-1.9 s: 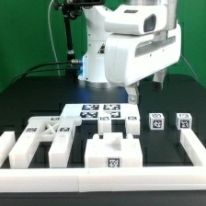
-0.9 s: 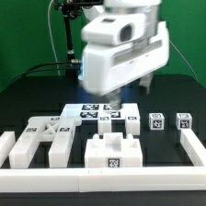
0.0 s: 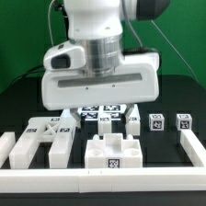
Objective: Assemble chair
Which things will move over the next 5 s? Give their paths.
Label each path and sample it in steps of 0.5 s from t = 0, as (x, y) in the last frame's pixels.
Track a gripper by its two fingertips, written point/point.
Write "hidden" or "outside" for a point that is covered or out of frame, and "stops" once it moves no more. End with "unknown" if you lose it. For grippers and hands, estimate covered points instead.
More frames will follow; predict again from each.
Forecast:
white chair seat: (113, 152) (113, 152) (113, 152) (121, 151) (128, 150) (161, 154) (169, 157) stops
gripper: (85, 127)/(120, 123) (82, 145)/(117, 142) (86, 154)/(114, 151) (98, 153)/(102, 153) (99, 153)/(101, 153) (131, 156)/(132, 156) (139, 161)/(141, 161) (138, 162)/(141, 162) (126, 163)/(153, 161) (121, 163)/(158, 161) (114, 130)/(151, 126)

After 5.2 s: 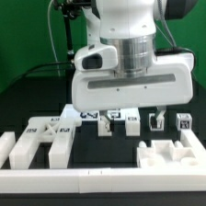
white chair leg: (132, 124) (132, 124) (132, 124) (132, 124) (132, 124) (134, 124) (136, 124) (141, 120) (151, 110) (167, 94) (172, 102)
gripper: (115, 129)/(151, 126) (126, 121)/(159, 118) (126, 120)/(158, 117) (125, 119)/(156, 117) (121, 124)/(150, 122) (124, 126)/(150, 124) (131, 125)/(143, 124) (133, 120)/(146, 118) (144, 110)/(158, 108) (163, 90)/(178, 87) (167, 96)/(182, 93)

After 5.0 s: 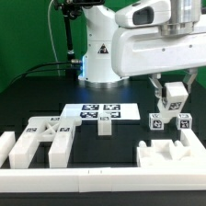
white chair leg: (172, 102) (181, 110) (182, 119) (189, 132) (192, 135) (195, 138) (193, 142) (191, 143) stops
gripper: (167, 96)/(182, 93) (173, 99)/(189, 97) (175, 110)/(191, 108) (181, 122)/(198, 120) (184, 125)/(200, 122) (188, 127)/(204, 124) (185, 133)/(201, 131) (179, 135)/outside (174, 135)/outside (177, 137)/outside (167, 140)/(204, 132)

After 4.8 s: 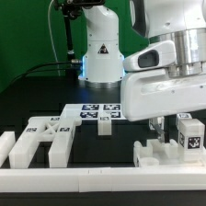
gripper: (169, 142)/outside (170, 141)/outside (180, 138)/(199, 137) (183, 136)/(198, 139) (188, 136)/(200, 141) (180, 133)/outside (176, 139)/outside (185, 137)/(204, 137) (190, 135)/(204, 139) (186, 136)/outside (174, 141)/outside

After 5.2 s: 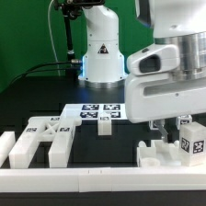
gripper: (175, 142)/outside (185, 140)/(204, 137) (186, 137)/(204, 140) (192, 136)/(202, 142) (175, 138)/outside (173, 141)/outside (183, 140)/outside (192, 137)/(204, 142) (193, 138)/(196, 145) (192, 133)/(197, 147) (177, 111)/(186, 121)

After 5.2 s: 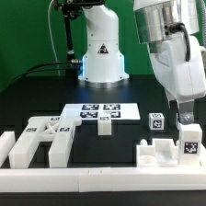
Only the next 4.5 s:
gripper: (177, 111)/(186, 121) (153, 116)/(167, 124) (140, 113)/(165, 118) (123, 122)/(154, 124) (102, 126)/(135, 124) (96, 122)/(127, 120) (98, 120)/(128, 118) (94, 122)/(123, 120) (93, 123)/(122, 122) (96, 125)/(118, 124)

